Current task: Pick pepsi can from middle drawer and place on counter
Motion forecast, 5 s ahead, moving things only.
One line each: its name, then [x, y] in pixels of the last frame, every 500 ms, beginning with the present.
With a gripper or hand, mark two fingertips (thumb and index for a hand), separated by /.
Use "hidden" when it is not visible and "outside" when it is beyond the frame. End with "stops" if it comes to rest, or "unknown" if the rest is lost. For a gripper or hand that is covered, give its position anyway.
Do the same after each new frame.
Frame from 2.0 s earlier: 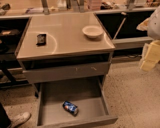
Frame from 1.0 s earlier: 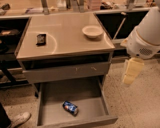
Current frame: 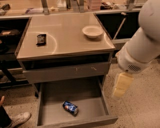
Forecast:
robot gripper: [116, 98]/[116, 56] [101, 114]/[106, 76] [97, 121]/[101, 86] [90, 123]/[96, 90] [84, 124]/[90, 95] [79, 125]/[86, 98] [77, 127]/[84, 101] [72, 124]/[80, 101] [69, 121]/[78, 101] [67, 120]/[76, 101] [64, 117]/[74, 99]

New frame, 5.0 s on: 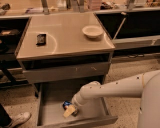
blue pepsi can: [70, 108] [70, 108] [70, 108] [70, 108] [70, 108] [70, 108] [70, 108] [70, 108] [70, 108] [68, 106] [68, 103]
robot gripper: [64, 117]/[74, 99] [63, 116]/[73, 99] [62, 115]/[72, 100] [62, 116]/[72, 102] [62, 116]/[72, 103] [64, 114]/[72, 104] [66, 112]/[72, 105] [66, 112]/[71, 105] [66, 112]/[71, 105] [64, 110]/[70, 103] [64, 107]/[69, 100]
human hand: outside [1, 85]/[0, 87] [2, 82]/[0, 85] [4, 85]/[0, 87] [6, 90]/[0, 90] outside outside outside outside outside outside

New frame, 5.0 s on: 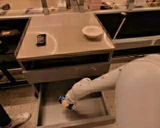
blue pepsi can: [68, 103] [67, 97] [66, 92] [65, 88] [63, 81] [61, 74] [61, 69] [63, 57] [63, 45] [64, 35] [63, 29]
robot gripper: [64, 107]/[69, 100] [63, 102]/[69, 95] [62, 98]/[68, 90] [60, 93]/[66, 85] [58, 87]/[64, 78] [55, 80]/[62, 71] [55, 75]/[62, 66] [57, 63]/[64, 54] [58, 51]/[65, 42] [58, 41]/[65, 33] [58, 35]/[65, 27]

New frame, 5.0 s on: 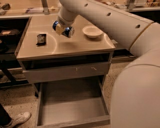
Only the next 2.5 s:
blue pepsi can: [63, 29] [62, 32] [62, 37] [63, 37] [63, 38] [63, 39]
robot gripper: [58, 35]/[65, 27] [57, 37]/[64, 29] [58, 41]/[64, 34] [58, 42]/[64, 35] [58, 43]/[65, 34] [57, 44]/[66, 34]

